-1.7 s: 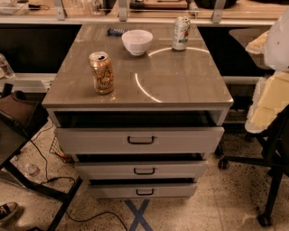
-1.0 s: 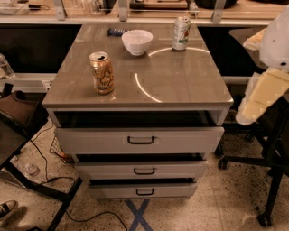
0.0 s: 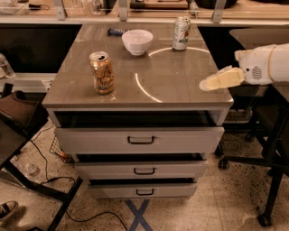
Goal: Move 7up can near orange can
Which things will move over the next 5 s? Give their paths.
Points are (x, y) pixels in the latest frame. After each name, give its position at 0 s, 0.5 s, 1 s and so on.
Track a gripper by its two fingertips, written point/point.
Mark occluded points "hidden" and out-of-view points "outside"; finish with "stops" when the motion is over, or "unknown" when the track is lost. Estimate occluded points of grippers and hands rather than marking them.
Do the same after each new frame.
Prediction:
robot gripper with yellow fingers: (202, 86)/(236, 55) (199, 75)/(235, 48) (195, 65)/(234, 41) (192, 54)/(230, 35) (187, 44)/(222, 32) (184, 35)/(216, 27) (184, 29)/(213, 22) (180, 26)/(206, 19) (173, 27)/(195, 19) (168, 28)/(184, 21) (171, 27)/(177, 23)

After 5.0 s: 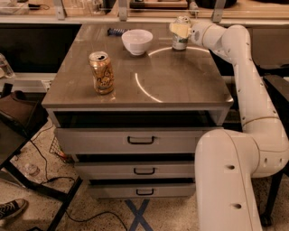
white and green 7up can: (181, 33) (180, 33) (186, 30) (194, 26) (203, 21) (217, 21) (214, 26) (205, 35) (196, 40) (184, 45) (169, 54)
robot gripper with yellow fingers: (171, 27)/(177, 23) (171, 27)/(176, 23) (177, 23)/(182, 19) (186, 18)/(191, 14) (195, 14)/(200, 9) (208, 13)/(214, 9) (206, 19)/(213, 14) (196, 29)/(203, 23) (186, 35)/(194, 28) (174, 40)/(181, 31) (160, 50)/(166, 40)

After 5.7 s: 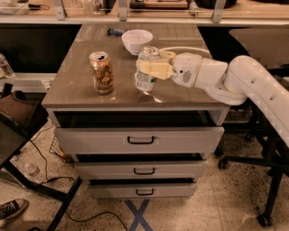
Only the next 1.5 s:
white and green 7up can: (148, 69) (140, 76) (136, 78) (136, 78)
robot gripper with yellow fingers: (138, 65)/(145, 55) (129, 73)/(136, 62) (126, 75)/(132, 64) (124, 75)/(131, 64)

